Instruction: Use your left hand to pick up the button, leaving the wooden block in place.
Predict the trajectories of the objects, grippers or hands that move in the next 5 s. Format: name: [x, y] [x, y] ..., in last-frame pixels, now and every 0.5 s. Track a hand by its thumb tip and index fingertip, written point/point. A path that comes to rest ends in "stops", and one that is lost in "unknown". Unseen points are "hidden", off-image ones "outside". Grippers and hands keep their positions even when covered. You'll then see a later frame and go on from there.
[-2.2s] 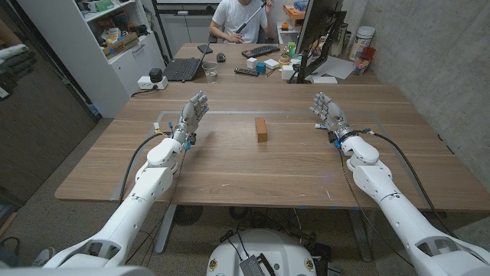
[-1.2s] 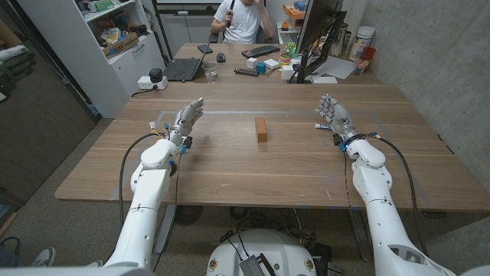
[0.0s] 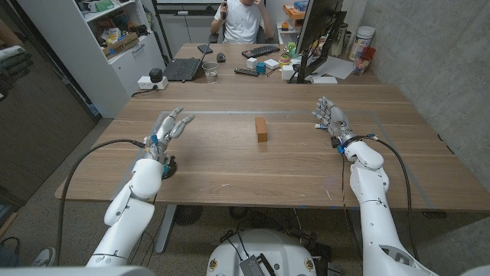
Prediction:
left robot hand: [194, 116]/[182, 107] [195, 122]/[181, 105] [198, 133]/[182, 115] [185, 140]/[167, 125] [172, 147]/[152, 134] [161, 154]/[141, 141] [159, 158]/[146, 137] [161, 161]/[153, 136] [164, 163]/[161, 135] [166, 166]/[166, 136] [160, 172]/[160, 141]

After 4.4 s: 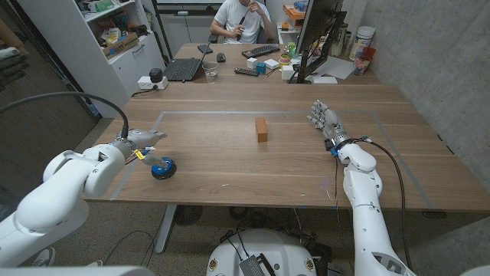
left robot hand: [167, 165]/[167, 135] [162, 172]/[162, 141] [155, 171]/[154, 140] [162, 172]/[158, 143] [166, 172]/[162, 145] [168, 172]/[165, 146] [170, 174]/[168, 147] [170, 177]/[168, 150] [171, 179]/[169, 153] [174, 178]/[171, 153] [176, 178]/[174, 154]

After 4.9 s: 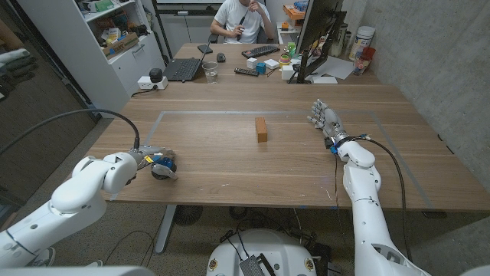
blue push button with black base: [164, 168] [164, 168] [164, 168] [164, 167] [164, 166] [164, 165] [163, 165] [163, 162] [162, 157] [161, 150] [158, 142]
left robot hand: [176, 178]/[174, 154] [176, 178]/[173, 156] [175, 178]/[172, 157] [174, 176]/[174, 158] [173, 175]/[175, 158] [171, 173]/[176, 158] [171, 173]/[175, 157] [171, 169]/[176, 154] [171, 164]/[175, 149] [169, 157]/[174, 141] [167, 150]/[171, 134]

